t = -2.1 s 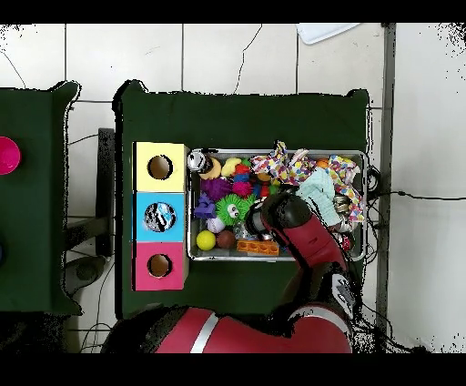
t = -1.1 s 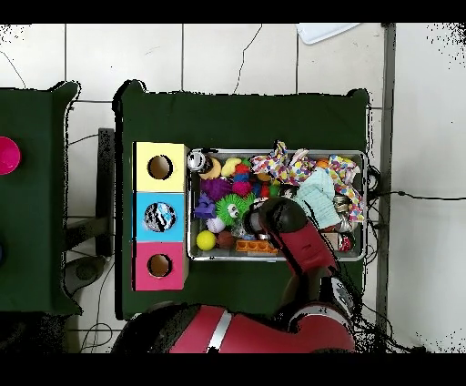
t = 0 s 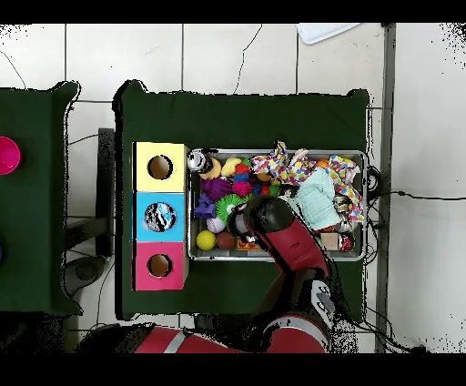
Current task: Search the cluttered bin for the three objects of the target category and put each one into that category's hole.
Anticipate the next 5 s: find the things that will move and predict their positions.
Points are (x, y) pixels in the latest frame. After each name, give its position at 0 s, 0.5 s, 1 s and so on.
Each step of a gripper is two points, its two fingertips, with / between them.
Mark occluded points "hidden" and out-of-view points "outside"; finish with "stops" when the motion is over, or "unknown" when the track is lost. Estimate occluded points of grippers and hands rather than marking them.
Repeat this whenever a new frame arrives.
crumpled clear plastic bottle: (247, 229) (247, 229) (247, 230) (247, 231) (248, 231) (248, 231) (248, 231) (246, 235) (258, 249) (276, 250) (274, 239)
gripper: (243, 219)/(247, 232) (245, 220)/(249, 233) (245, 226)/(249, 238) (249, 224)/(252, 237) (247, 225)/(250, 237) (247, 225)/(249, 236) (247, 226)/(248, 235) (246, 230)/(248, 239) (259, 247)/(263, 256) (283, 248)/(288, 258) (283, 236)/(288, 247)

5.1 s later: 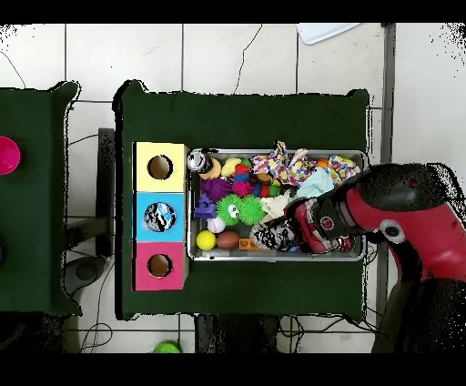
crumpled clear plastic bottle: (272, 237) (254, 213) (237, 193) (228, 176) (220, 167) (207, 158) (198, 153) (191, 150) (183, 147) (175, 137) (170, 134)
gripper: (279, 232)/(285, 244) (261, 207)/(267, 219) (245, 186)/(250, 200) (237, 167)/(241, 182) (228, 161)/(231, 176) (212, 151)/(215, 165) (204, 143)/(207, 157) (201, 143)/(203, 157) (192, 142)/(194, 156) (184, 131)/(185, 145) (182, 131)/(182, 145)

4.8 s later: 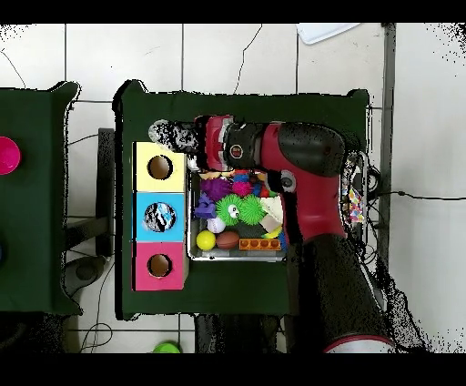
crumpled clear plastic bottle: (171, 135) (169, 134) (159, 125) (145, 130) (143, 146) (144, 160) (143, 174) (139, 188) (130, 202) (124, 211) (125, 215)
gripper: (182, 131)/(183, 145) (181, 131)/(181, 144) (169, 119)/(168, 133) (154, 126)/(154, 139) (153, 142)/(153, 155) (153, 158)/(153, 170) (152, 169)/(152, 181) (145, 187)/(146, 199) (142, 198)/(142, 210) (135, 209)/(136, 220) (136, 212)/(137, 223)

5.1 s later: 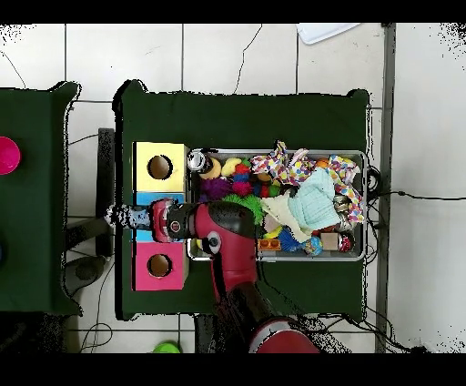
crumpled clear plastic bottle: (126, 216) (130, 217) (144, 216) (144, 216) (143, 216) (142, 217) (133, 221) (130, 224) (135, 229) (148, 233) (155, 234)
gripper: (136, 213)/(137, 223) (140, 212)/(141, 223) (149, 210)/(150, 221) (148, 211)/(149, 221) (147, 211)/(149, 221) (145, 213)/(147, 223) (141, 216)/(143, 226) (140, 217)/(142, 228) (141, 222)/(144, 232) (152, 227)/(155, 237) (158, 227)/(161, 237)

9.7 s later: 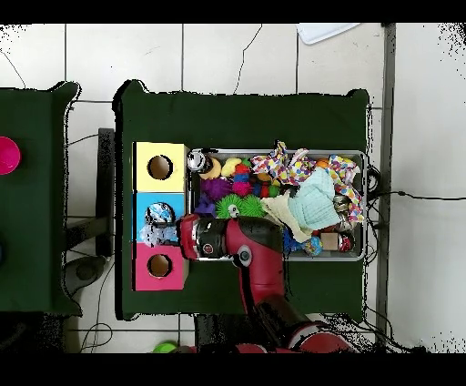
crumpled clear plastic bottle: (158, 234) (157, 240) (157, 243) (157, 244) (157, 242) (161, 239) (162, 235) (162, 231) (162, 225) (157, 219) (151, 215)
gripper: (160, 230)/(162, 240) (158, 236)/(161, 246) (160, 240)/(163, 249) (159, 239)/(163, 248) (160, 235)/(164, 244) (165, 232)/(169, 242) (167, 229)/(171, 238) (167, 225)/(171, 235) (167, 219)/(171, 229) (162, 212)/(166, 222) (156, 207)/(160, 217)

